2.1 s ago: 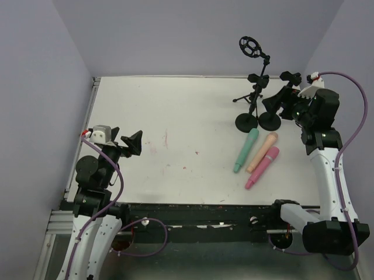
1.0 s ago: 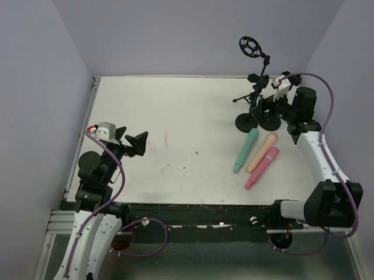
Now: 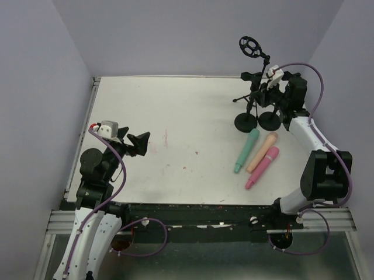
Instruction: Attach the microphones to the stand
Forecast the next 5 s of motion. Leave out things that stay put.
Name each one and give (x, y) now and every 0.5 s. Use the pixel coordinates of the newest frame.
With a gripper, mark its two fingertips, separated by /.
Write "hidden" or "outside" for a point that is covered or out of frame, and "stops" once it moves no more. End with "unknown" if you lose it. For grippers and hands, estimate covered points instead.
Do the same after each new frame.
green microphone: (246, 150) (246, 150) (246, 150) (245, 150) (242, 149) (241, 149) (241, 148) (239, 123) (235, 102) (231, 110) (231, 113)
black round-base clip stand: (249, 104) (221, 119) (199, 134) (199, 138) stops
robot's left gripper: (129, 127)/(149, 132) (131, 127)/(151, 132) (139, 127)/(157, 136) (148, 129)/(164, 140) (145, 140)/(161, 146) (141, 142)/(158, 146) (140, 141)/(157, 145) (151, 133)/(163, 142) (195, 110)/(201, 124) (225, 101)/(237, 110) (232, 95)/(240, 101)
robot's right gripper: (251, 93)/(252, 92) (231, 95)/(232, 94) (201, 124)/(202, 121) (217, 138)/(221, 122) (234, 135)/(250, 130) (235, 145)/(251, 146) (237, 146)/(244, 146) (238, 120)/(244, 119) (231, 106)/(234, 99) (230, 116)/(231, 108) (230, 119)/(229, 112)

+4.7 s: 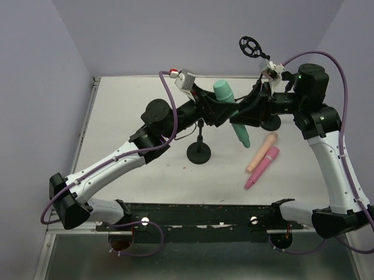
green microphone: (231, 113) (231, 113) (231, 113) (185, 125) (157, 151) (157, 160) (157, 161) (159, 158) (163, 152) (164, 149) (168, 143)
robot's left gripper: (229, 95)/(239, 103) (233, 96)/(241, 103) (234, 98)/(240, 103) (187, 106)/(192, 116) (163, 148)/(170, 157) (160, 150)/(168, 159) (161, 151)/(168, 160) (162, 150)/(169, 159) (169, 138)/(176, 148) (168, 138)/(176, 148) (169, 136)/(177, 145)
robot's right gripper: (230, 118)/(230, 111) (230, 118)/(229, 111) (230, 121)/(228, 109) (228, 129)/(228, 107) (210, 128)/(208, 108) (199, 132)/(194, 113) (200, 129)/(197, 116) (201, 127)/(201, 119) (203, 132)/(202, 114) (205, 135)/(202, 117) (204, 128)/(203, 123)

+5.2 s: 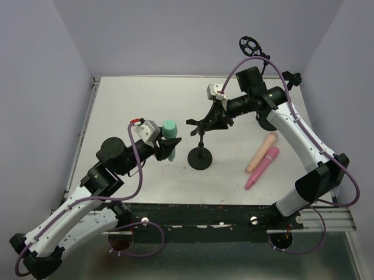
green microphone: (170, 139) (183, 119) (191, 118) (191, 122) (190, 124) (189, 125) stops
robot's left gripper: (173, 128)/(181, 137) (186, 103)/(195, 111) (195, 105)/(203, 113) (195, 109)/(203, 117) (194, 112)/(202, 119) (194, 111)/(201, 118) (194, 111)/(202, 118) (194, 111)/(201, 119) (186, 111)/(200, 126) (166, 133)/(181, 148) (168, 148)/(181, 160)
robot's right gripper: (204, 129)/(203, 122) (204, 129)/(203, 122) (204, 130)/(203, 122) (204, 130)/(203, 122) (204, 130)/(203, 122) (204, 131)/(203, 124) (204, 134)/(202, 123) (205, 139)/(202, 120) (211, 139)/(208, 119) (218, 152)/(216, 133) (212, 157)/(211, 139)

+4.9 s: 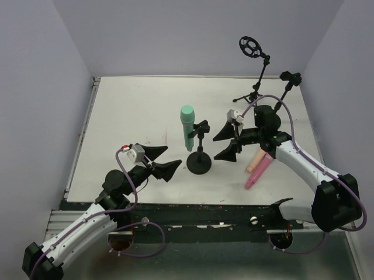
green microphone: (188, 127) (188, 127) (188, 127) (188, 127) (190, 128) (171, 116) (133, 84) (114, 68) (107, 62) stops
black round-base clip stand: (199, 149) (199, 149) (199, 149) (199, 149) (199, 150) (189, 139) (163, 107) (138, 97) (129, 93) stops
robot's left gripper: (168, 147)/(181, 159) (179, 160)/(192, 174) (192, 160)/(206, 173) (195, 153)/(210, 162) (199, 147)/(206, 150) (188, 142)/(193, 145) (163, 106)/(168, 108) (132, 96)/(138, 97) (126, 93)/(131, 94) stops
robot's right gripper: (214, 157)/(213, 140) (206, 154)/(207, 137) (211, 151)/(213, 133) (213, 149)/(215, 131) (214, 147)/(217, 130) (214, 147)/(217, 130) (215, 147)/(217, 130) (215, 149)/(217, 132) (215, 152)/(217, 136) stops

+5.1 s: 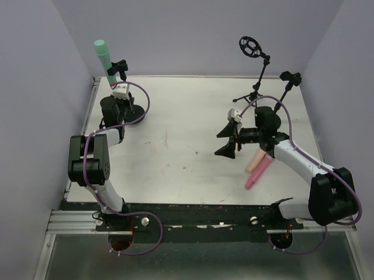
green microphone: (105, 63) (103, 71) (103, 74) stops
black round-base clip stand: (129, 94) (129, 102) stops
robot's left gripper: (127, 96)/(132, 97) (126, 95)/(133, 96) (125, 95)/(135, 97) (123, 98)/(139, 100) (121, 109)/(141, 110) (133, 121)/(152, 127) (141, 132)/(159, 142) stops
robot's right gripper: (215, 152)/(217, 136) (215, 151)/(217, 135) (216, 151)/(218, 134) (216, 151)/(218, 134) (218, 151)/(219, 133) (229, 139)/(235, 118) (270, 114)/(290, 108) (275, 106)/(294, 104) (273, 105)/(291, 100) (273, 100)/(289, 96) (278, 92)/(283, 91)

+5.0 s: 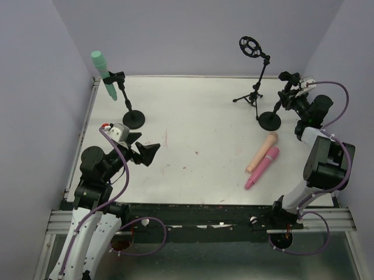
black round-base clip stand: (278, 104) (278, 100) (261, 107) (229, 124) (221, 125) (225, 130) (228, 132) stops
robot's right gripper: (279, 92)/(282, 91) (282, 84)/(284, 84) (276, 86)/(278, 85) (213, 119)/(214, 117) (212, 116)/(213, 115) (220, 128)/(224, 122) (234, 137)/(242, 124) (250, 141)/(263, 131) (265, 138)/(282, 143) (265, 133)/(280, 140) (263, 133)/(277, 140)

